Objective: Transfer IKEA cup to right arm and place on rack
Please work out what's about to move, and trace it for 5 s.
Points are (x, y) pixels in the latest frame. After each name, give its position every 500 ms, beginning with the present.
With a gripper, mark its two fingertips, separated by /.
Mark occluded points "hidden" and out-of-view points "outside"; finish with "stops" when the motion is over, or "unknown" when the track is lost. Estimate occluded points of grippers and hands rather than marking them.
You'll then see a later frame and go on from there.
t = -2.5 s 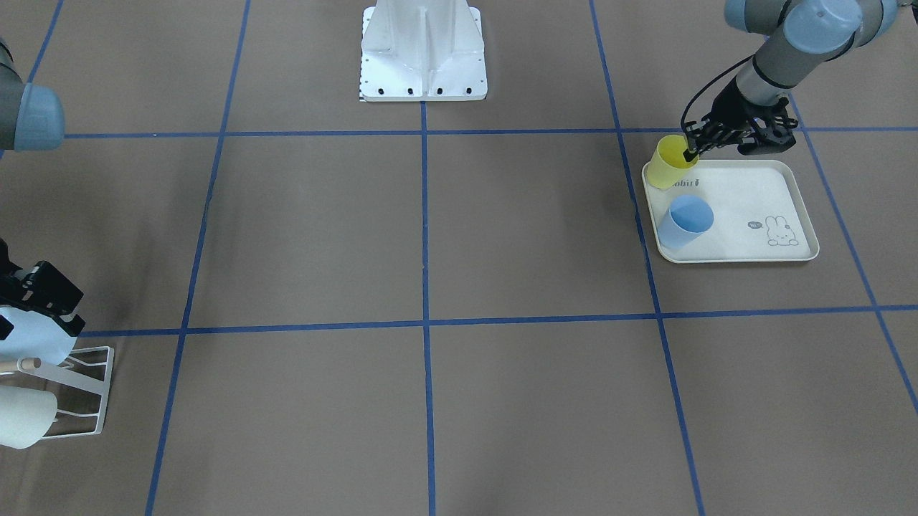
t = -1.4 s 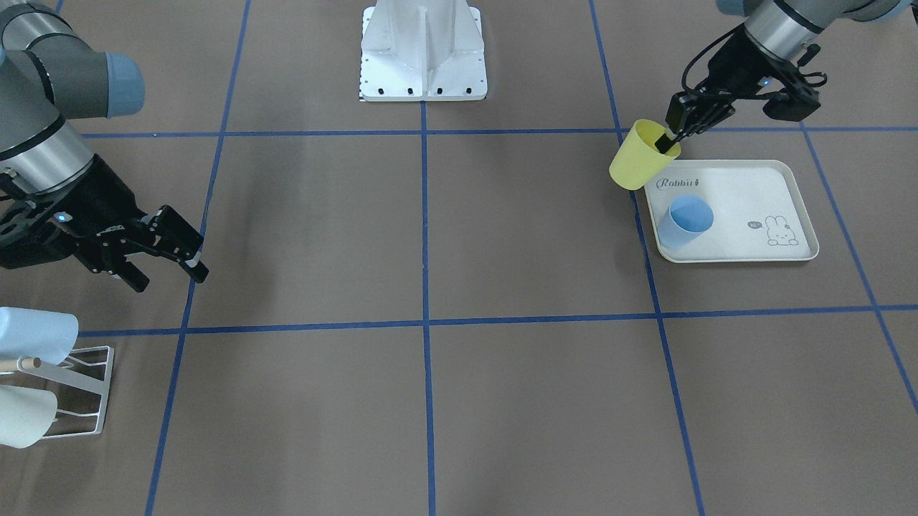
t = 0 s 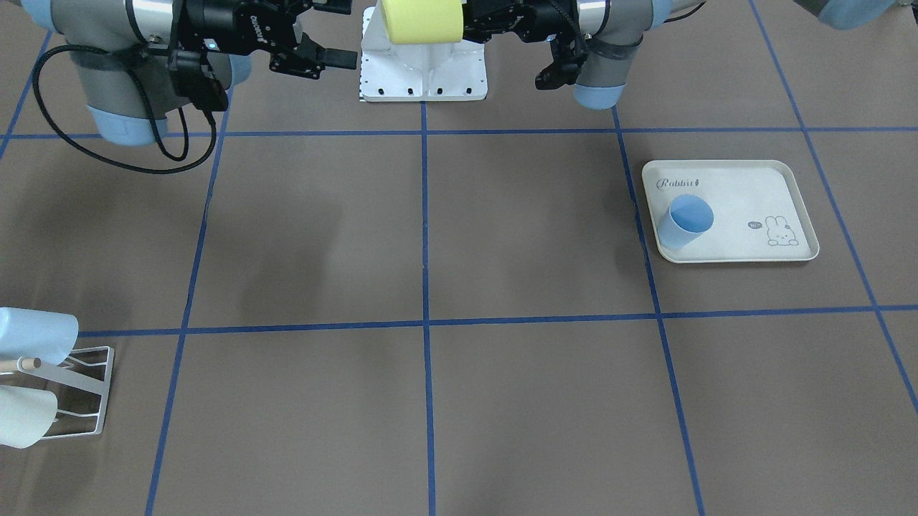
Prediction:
yellow cup: (422, 19) (416, 16) (411, 13) (406, 10) (407, 11) (400, 15) (328, 73) (191, 185) (54, 298) hidden hidden
robot's left gripper: (429, 21)/(430, 20) outside (412, 7)/(413, 6) (412, 11)/(412, 11) (412, 15)/(414, 11) (418, 24)/(431, 0) (447, 53)/(464, 27) (456, 61)/(475, 34) (456, 64)/(474, 38) (456, 68)/(472, 43) (456, 77)/(471, 53)
robot's right gripper: (355, 7)/(360, 60) outside/(384, 32) outside/(389, 25) outside/(397, 20) outside/(402, 15) outside/(399, 16) (356, 17)/(364, 55) (219, 162)/(223, 194) (29, 277)/(14, 299) outside outside

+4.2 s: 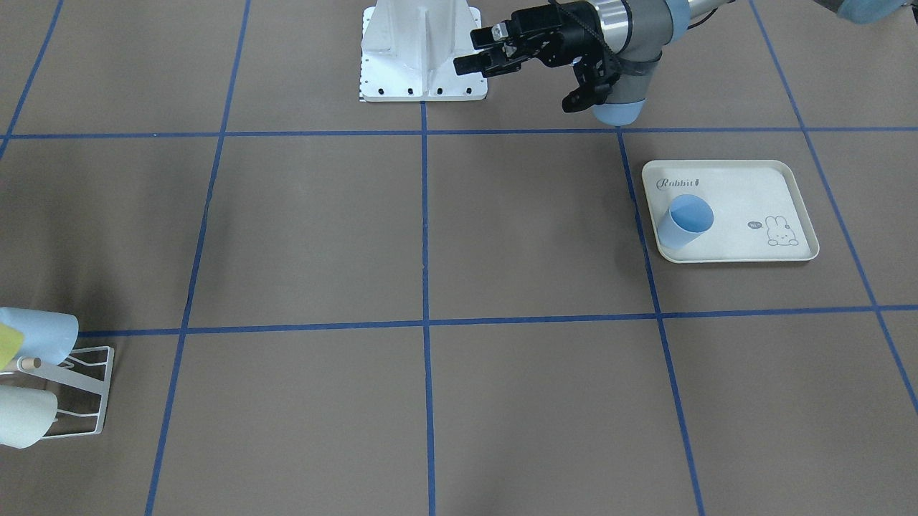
robot's left gripper: (456, 66)/(473, 40) (456, 71)/(472, 46) (455, 79)/(470, 56) (454, 82)/(468, 59) (453, 85)/(467, 63) (453, 85)/(466, 62) (452, 84)/(466, 61) (454, 84)/(468, 60) (495, 118)/(503, 91) (587, 198)/(575, 175) (679, 250)/(646, 237)

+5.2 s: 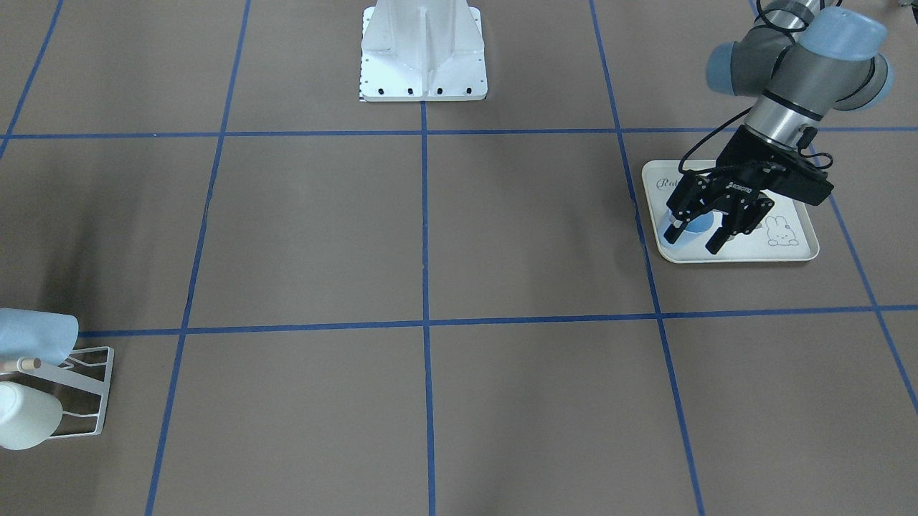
light blue cup: (686, 222) (686, 222) (686, 222) (686, 222) (686, 222) (690, 216) (696, 206) (645, 165) (560, 106) (476, 47) (435, 18)
robot's left gripper: (709, 251)/(670, 241) (746, 230)/(704, 226) (739, 221)/(699, 219) (714, 227)/(678, 225) (702, 232)/(682, 231) (689, 226)/(687, 226) (716, 217)/(715, 217) (659, 204)/(658, 204) (542, 137)/(541, 136) (448, 63)/(448, 61) (412, 28)/(412, 27)
robot's right gripper: outside outside outside outside outside outside outside (67, 339)/(15, 340) (155, 285)/(127, 292) (212, 183)/(197, 220) (248, 84)/(251, 147)

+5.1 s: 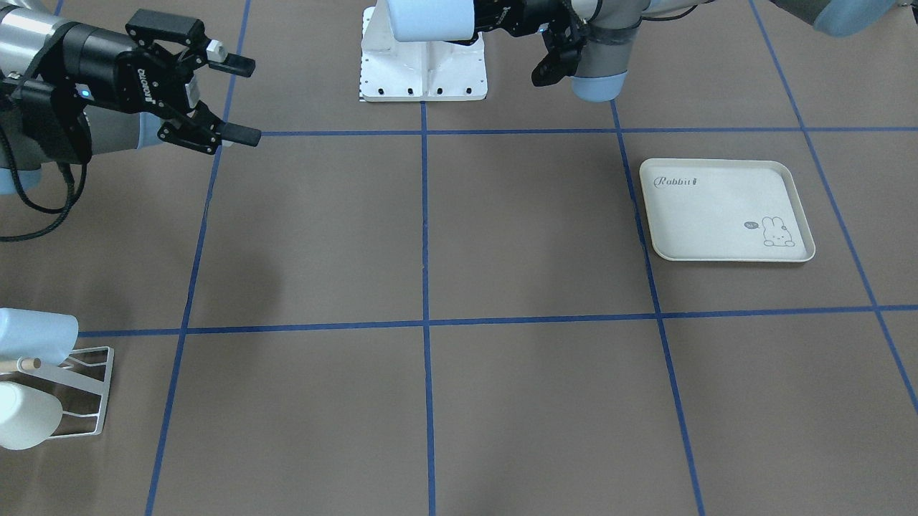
light blue cup: (432, 16) (414, 16) (399, 16) (387, 15) (376, 15) (367, 14) (361, 14) (359, 14) (355, 13) (346, 11) (337, 10)
robot's left gripper: (410, 26)/(410, 25) (395, 23)/(396, 21) (377, 26)/(377, 25) (363, 24)/(364, 23) (355, 24)/(355, 23) (349, 23)/(349, 22) (343, 23)/(343, 21) (342, 25)/(342, 24) (346, 37)/(346, 17) (352, 41)/(352, 18) (379, 36)/(382, 13)
robot's right gripper: (254, 72)/(260, 137) (289, 1)/(303, 79) outside/(330, 63) outside/(338, 65) outside/(341, 60) outside/(342, 53) outside/(346, 49) outside/(349, 44) outside/(347, 41) outside/(342, 37) outside/(328, 34)

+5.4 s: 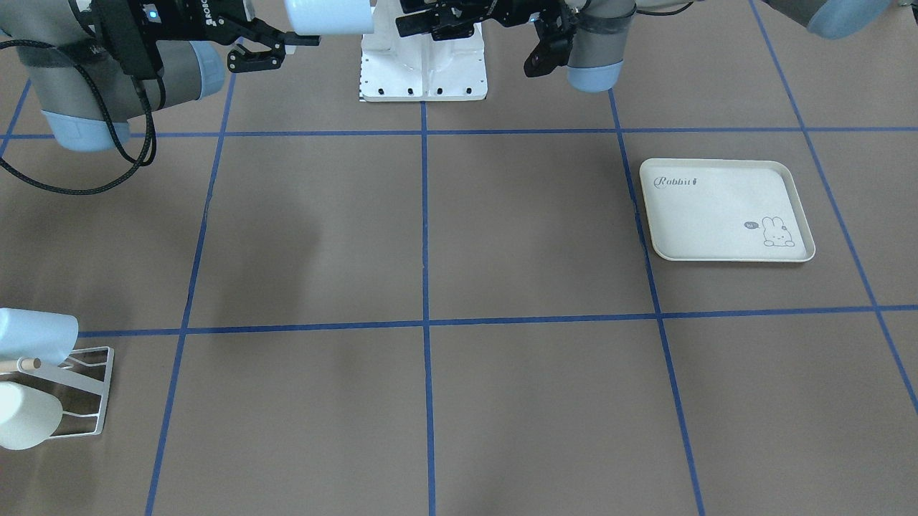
light blue cup: (330, 9) (273, 63) (215, 118) (94, 223) (0, 305) hidden hidden hidden hidden hidden hidden
robot's left gripper: (399, 27)/(403, 4) (426, 40)/(434, 5) (455, 56)/(467, 17) (458, 62)/(470, 25) (460, 74)/(470, 39) (461, 79)/(471, 45) (463, 84)/(472, 52) (463, 89)/(472, 58) (463, 93)/(471, 64) stops
robot's right gripper: outside/(319, 38) outside/(290, 59) (192, 89)/(197, 147) (54, 219)/(44, 262) outside outside outside outside outside stops

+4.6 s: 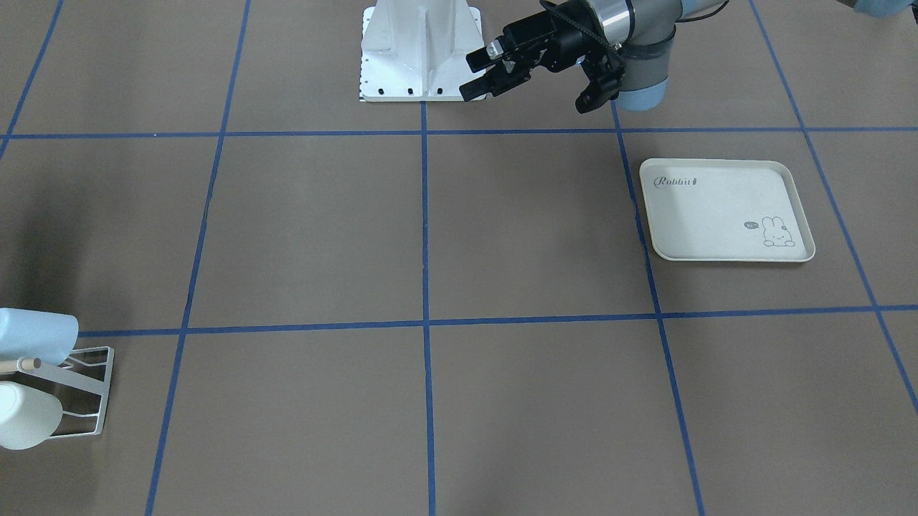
robot's left gripper: (462, 95)/(470, 66) (461, 95)/(468, 66) (461, 95)/(468, 66) (460, 94)/(467, 65) (460, 93)/(467, 63) (460, 93)/(467, 63) (479, 121)/(477, 88) (624, 212)/(598, 190) (822, 259)/(766, 250) outside/(894, 231) outside/(906, 192)

